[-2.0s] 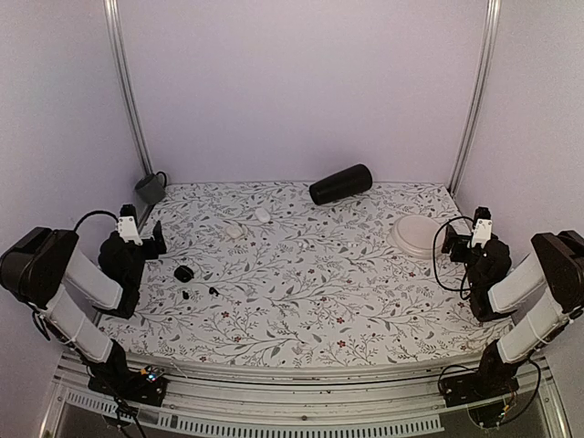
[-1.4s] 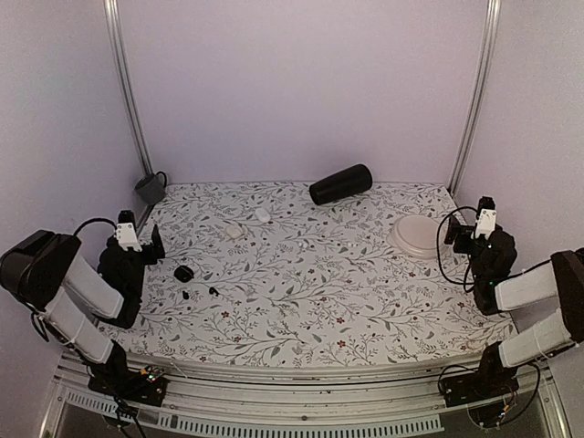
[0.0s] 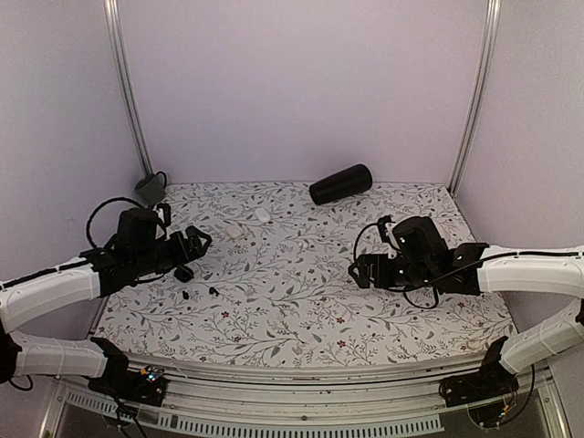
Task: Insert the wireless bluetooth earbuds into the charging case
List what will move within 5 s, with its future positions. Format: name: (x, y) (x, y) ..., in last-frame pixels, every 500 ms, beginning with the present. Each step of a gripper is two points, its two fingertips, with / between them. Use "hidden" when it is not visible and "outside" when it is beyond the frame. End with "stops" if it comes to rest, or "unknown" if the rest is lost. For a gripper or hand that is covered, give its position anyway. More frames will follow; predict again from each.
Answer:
cream earbud charging case: (235, 231) hidden hidden hidden hidden hidden hidden hidden (322, 245) (322, 245) (329, 245)
robot's left gripper: (185, 252)/(210, 239) (191, 237)/(218, 226) (218, 236)/(246, 230) (218, 236)/(242, 227) (223, 235)/(236, 229) (234, 239)/(248, 235) (283, 235)/(294, 239) (308, 239)/(319, 248) (319, 245)/(330, 255) (316, 237)/(337, 258) (298, 237)/(318, 271)
robot's right gripper: (351, 268)/(383, 268) (341, 262)/(375, 260) (344, 262)/(377, 261) (353, 265)/(386, 266) (351, 272)/(383, 271) (344, 266)/(376, 264) (317, 244)/(343, 246) (314, 237)/(332, 245) (320, 243)/(327, 248) (322, 244)/(326, 249) (335, 235)/(339, 240)

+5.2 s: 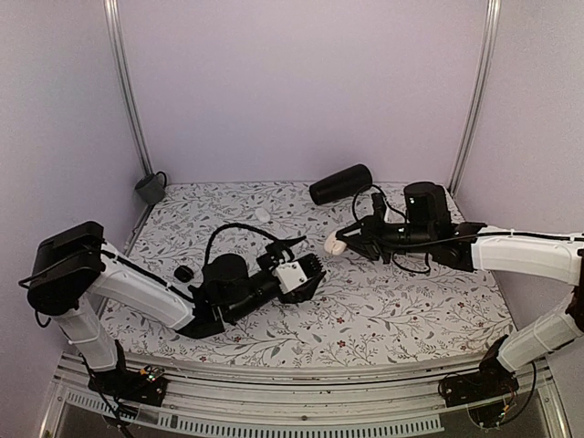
cream earbud charging case: (335, 245) (336, 246) (338, 244) (339, 247) (339, 248) (339, 249) (339, 250) (332, 243) (324, 235) (313, 241) (312, 246)
robot's left gripper: (305, 239)/(324, 272) (316, 241)/(328, 261) (323, 240)/(331, 255) (327, 238)/(332, 246) (327, 237)/(332, 247) (330, 238)/(335, 247) (332, 241)/(335, 247) (327, 235)/(332, 243) (323, 234)/(328, 241) (310, 251)/(310, 255) (312, 258)/(312, 261)
robot's right gripper: (338, 235)/(342, 241) (340, 236)/(344, 242) (342, 235)/(345, 242) (341, 239)/(345, 246) (341, 240)/(344, 247) (341, 241)/(344, 248) (341, 241)/(344, 248) (342, 230)/(353, 249) (357, 211)/(375, 217) (331, 245)/(343, 235) (317, 249)/(320, 243)

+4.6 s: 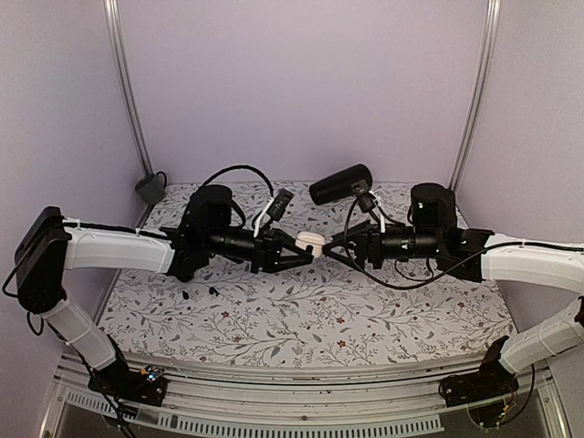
cream earbud charging case: (310, 244) (312, 246) (315, 244) (316, 241) (315, 237) (313, 235) (312, 235) (312, 233) (315, 234) (318, 240) (302, 232)
robot's left gripper: (311, 255)/(310, 259) (313, 258)/(312, 261) (310, 254)/(310, 258) (305, 236)/(304, 239) (307, 237)/(306, 239) (311, 234)/(310, 236) (311, 236)/(310, 238) (312, 237)/(310, 239) (317, 237)/(315, 239) (314, 244)/(312, 248) (308, 239)/(307, 243)
robot's right gripper: (324, 250)/(333, 240) (317, 249)/(319, 245) (320, 248)/(321, 246) (323, 237)/(325, 236) (321, 236)/(322, 235) (319, 236)/(321, 235) (319, 235)/(320, 234) (320, 233)/(320, 232) (323, 230)/(327, 229) (328, 229)/(337, 228) (332, 227)/(343, 224)

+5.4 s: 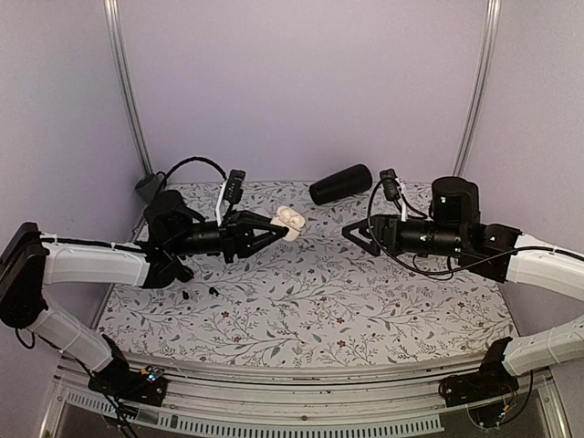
cream earbud charging case: (287, 224) (272, 225) (261, 227) (258, 230) (255, 232) (239, 227) (236, 227) (234, 226) (234, 226) (235, 228) (237, 230)
robot's left gripper: (283, 227)/(283, 231) (268, 231)/(268, 235) (257, 231)/(258, 235) (252, 231)/(254, 236) (250, 236)/(252, 241) (235, 231)/(237, 237) stops
robot's right gripper: (343, 231)/(359, 230) (333, 288)/(351, 284) (308, 319)/(321, 315) (302, 343)/(314, 339) (304, 343)/(316, 339) (301, 337)/(313, 334) (298, 341)/(309, 338) (296, 344)/(309, 340) (295, 346)/(308, 341) (322, 337)/(337, 333) (324, 338)/(339, 333)

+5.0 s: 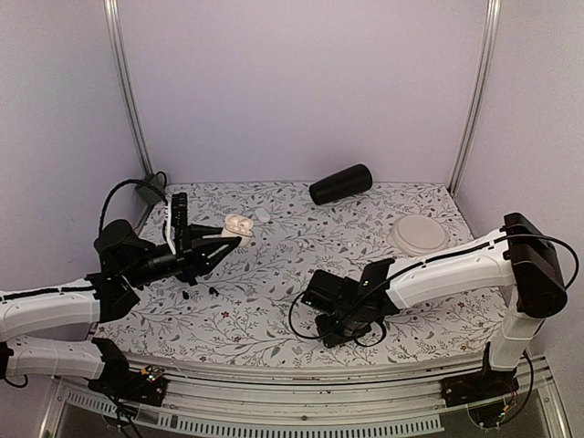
cream earbud charging case: (237, 230) (238, 230) (239, 231) (240, 232) (242, 232) (242, 232) (242, 232) (242, 232) (247, 235) (252, 232) (263, 226)
cream wireless earbud: hidden hidden hidden hidden hidden hidden hidden hidden hidden (333, 295) (329, 254)
robot's left gripper: (234, 233)/(236, 240) (235, 234)/(237, 240) (235, 234)/(238, 240) (238, 236)/(240, 242) (238, 235)/(240, 241) (239, 236)/(241, 242) (239, 236)/(241, 242) (239, 236)/(241, 242) (242, 238)/(244, 244) (249, 235)/(250, 241) (262, 234)/(263, 241)
robot's right gripper: (324, 337)/(339, 333) (325, 349)/(335, 346) (321, 351)/(329, 349) (333, 342)/(343, 340) (338, 333)/(349, 331) (331, 334)/(343, 331) (328, 333)/(339, 331) (330, 336)/(339, 334) (330, 334)/(336, 333) (332, 311)/(337, 310) (334, 256)/(338, 257)

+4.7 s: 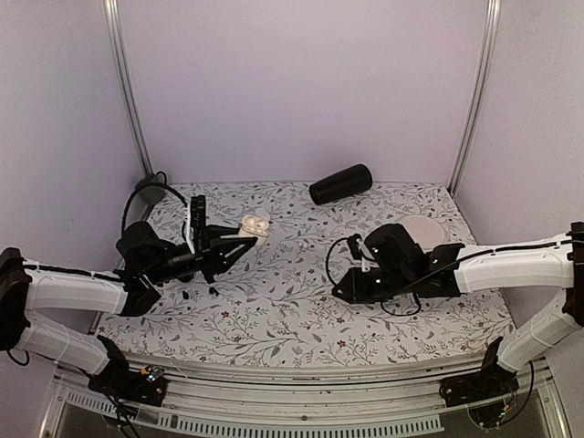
cream earbud charging case: (254, 230) (268, 223) (279, 210) (287, 209) (288, 207) stops
cream wireless earbud: (333, 295) (326, 233) (320, 197) (310, 186) (298, 192) (293, 195) (294, 195) (293, 195) (293, 197) stops
robot's left gripper: (250, 233)/(252, 240) (267, 229)/(268, 237) (277, 213)/(278, 221) (285, 213)/(286, 221) (286, 212)/(288, 219) (286, 207)/(288, 216) (285, 206)/(287, 215) (284, 205)/(287, 214) (284, 207)/(287, 216) stops
robot's right gripper: (334, 292)/(339, 292) (327, 231)/(330, 231) (319, 196)/(320, 197) (311, 181)/(310, 182) (298, 189)/(298, 191) (295, 190)/(295, 192) (297, 191)/(297, 193) (297, 190)/(297, 192) (297, 193)/(297, 195) stops

